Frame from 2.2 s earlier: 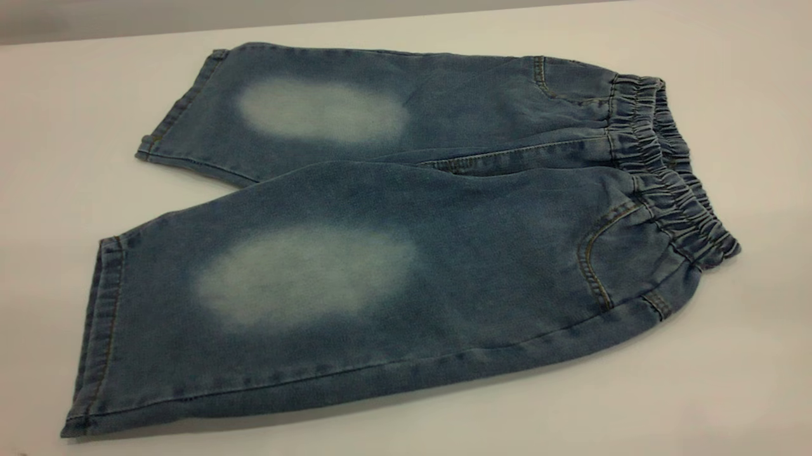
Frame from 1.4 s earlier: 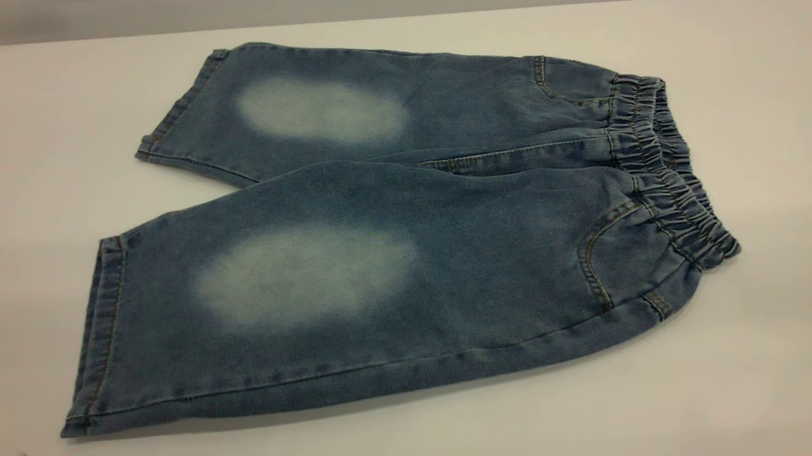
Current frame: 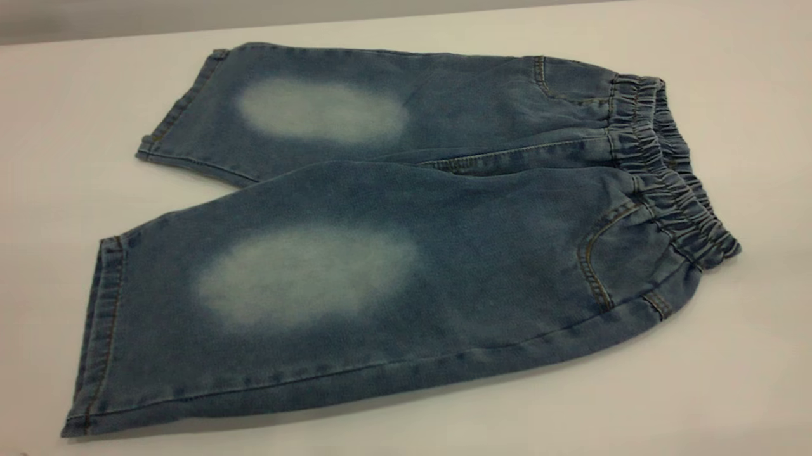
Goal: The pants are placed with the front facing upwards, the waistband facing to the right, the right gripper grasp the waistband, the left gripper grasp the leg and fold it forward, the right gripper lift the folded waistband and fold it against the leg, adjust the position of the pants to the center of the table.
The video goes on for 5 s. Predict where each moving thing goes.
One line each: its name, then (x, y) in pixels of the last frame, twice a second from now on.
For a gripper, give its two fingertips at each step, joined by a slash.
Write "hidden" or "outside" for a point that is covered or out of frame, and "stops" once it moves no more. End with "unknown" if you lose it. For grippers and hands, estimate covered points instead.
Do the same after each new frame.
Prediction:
right gripper: outside outside outside (714, 249)/(782, 277) (697, 241)/(760, 272) (680, 233)/(738, 266) (672, 232)/(727, 263) (668, 233)/(718, 262) (668, 236)/(717, 264) (677, 246)/(729, 275) (684, 256)/(739, 283)

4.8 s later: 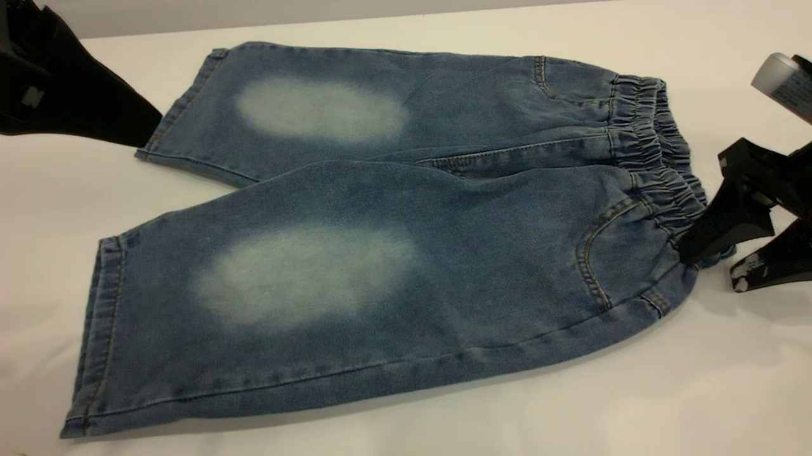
left gripper: (161, 117)/(143, 146) (161, 118)/(143, 147) (161, 122)/(143, 151) (162, 130)/(144, 159) (163, 132)/(145, 161) (164, 134)/(145, 163) (162, 134)/(143, 163) (162, 134)/(143, 163) (162, 134)/(143, 163) (156, 142)/(137, 169) (84, 262)/(91, 310)
right gripper: (681, 256)/(736, 284) (687, 257)/(742, 282) (677, 252)/(728, 278) (662, 237)/(707, 264) (677, 222)/(721, 245) (694, 207)/(738, 226) (656, 213)/(698, 238) (674, 201)/(714, 232) (657, 176)/(701, 214) (661, 176)/(686, 196) (660, 174)/(681, 187)

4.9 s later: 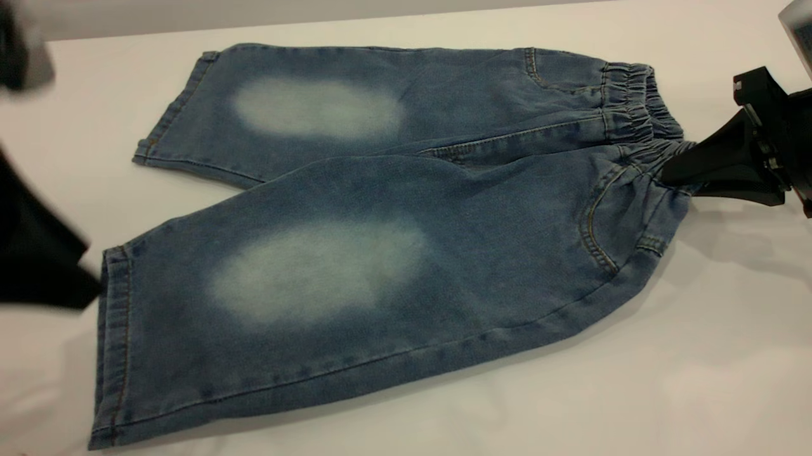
left gripper: (88, 247)/(94, 295) (66, 338)/(74, 386) (94, 390)/(100, 438) (98, 400)/(107, 445) (112, 397)/(120, 439) (123, 409)/(130, 441) (127, 421)/(130, 442) (125, 415)/(127, 430) (124, 355)/(127, 370) (112, 294)/(115, 310) outside
right gripper: (660, 176)/(681, 189) (658, 164)/(679, 179) (655, 160)/(676, 175) (655, 160)/(676, 175) (655, 160)/(676, 175) (655, 160)/(676, 175) (655, 160)/(676, 175) (653, 156)/(675, 173) (645, 142)/(668, 161) (659, 147)/(683, 168) (686, 169)/(714, 194)

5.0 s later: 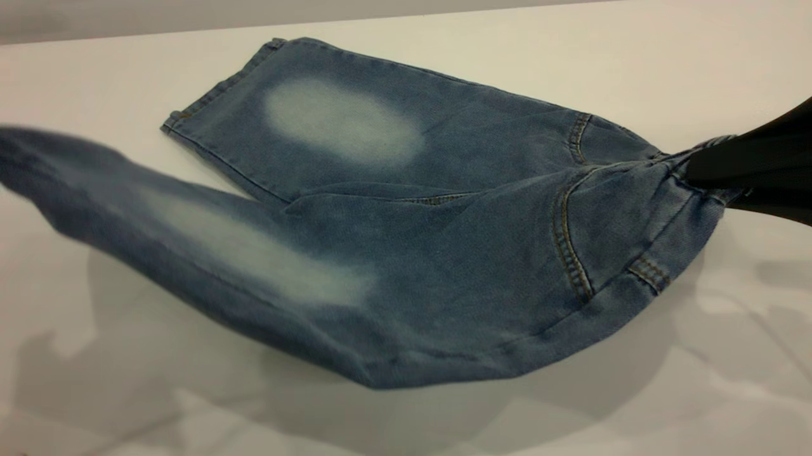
blue denim pants: (387, 215) (375, 148) (396, 118) (413, 108) (414, 114) (403, 129) (401, 137) (406, 144) stops
left gripper: outside outside outside (182, 61)/(176, 77) (200, 78)/(193, 94) (210, 89)/(200, 105) (214, 91)/(201, 106) (211, 56)/(188, 73) (218, 46)/(194, 65) stops
right gripper: (688, 171)/(717, 196) (683, 133)/(717, 157) (691, 75)/(723, 99) (697, 81)/(723, 111) (699, 78)/(721, 121) (693, 70)/(725, 129) (694, 80)/(727, 139) (693, 119)/(727, 178) (670, 155)/(704, 213) (664, 145)/(705, 220) (654, 135)/(694, 216)

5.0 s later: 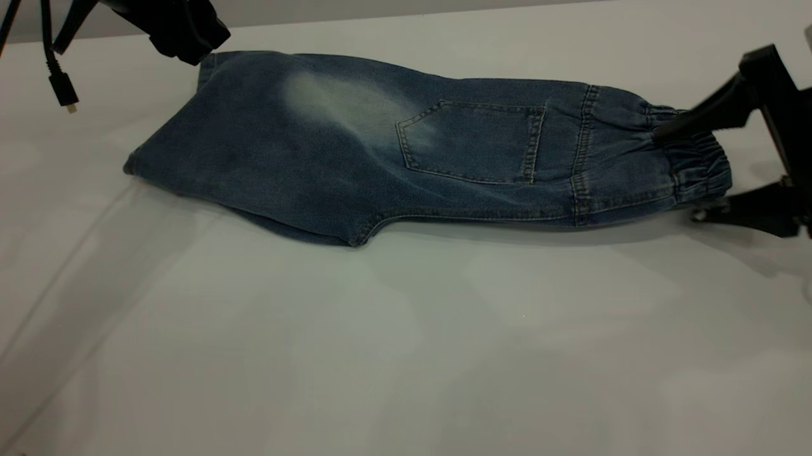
blue denim pants: (406, 144) (406, 144) (403, 137) (417, 130) (440, 134) (444, 143) (448, 151) (448, 158) (453, 165) (447, 170) (443, 180)
left gripper: (223, 43)/(198, 62) (226, 42)/(201, 62) (271, 84)/(246, 103) (342, 160)/(316, 182) (375, 178)/(349, 203) (355, 172)/(331, 195) (335, 166)/(312, 187) (338, 181)/(316, 201) (364, 189)/(341, 211) (335, 127)/(313, 147) (278, 5)/(260, 20)
right gripper: (653, 134)/(693, 215) (651, 149)/(688, 216) (653, 108)/(680, 132) (644, 38)/(672, 62) outside outside outside outside outside outside outside

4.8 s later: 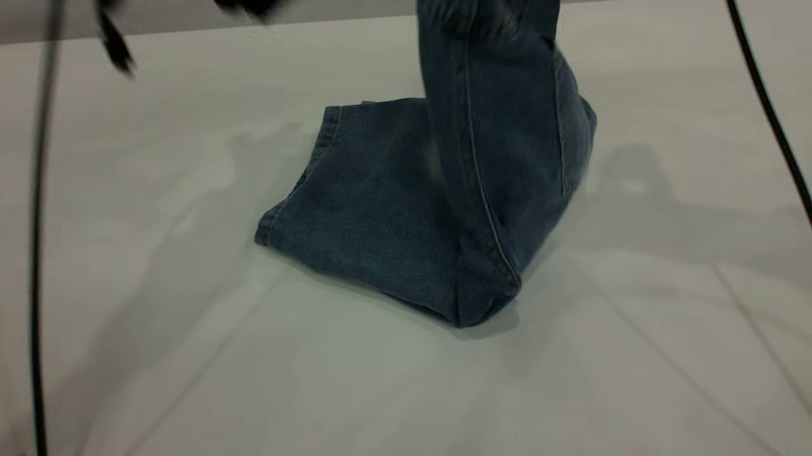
blue denim pants: (445, 176) (439, 188) (434, 190) (423, 194) (414, 198) (414, 198) (414, 198) (414, 198) (413, 199) (415, 222) (419, 239)
right gripper: outside (404, 25)/(423, 43) (354, 84)/(377, 100) (327, 70)/(368, 101) (314, 66)/(371, 105) (367, 93)/(429, 113) (433, 125)/(498, 123) (410, 156)/(477, 154) (308, 185)/(375, 198) (319, 239)/(385, 242) (335, 266)/(398, 255)

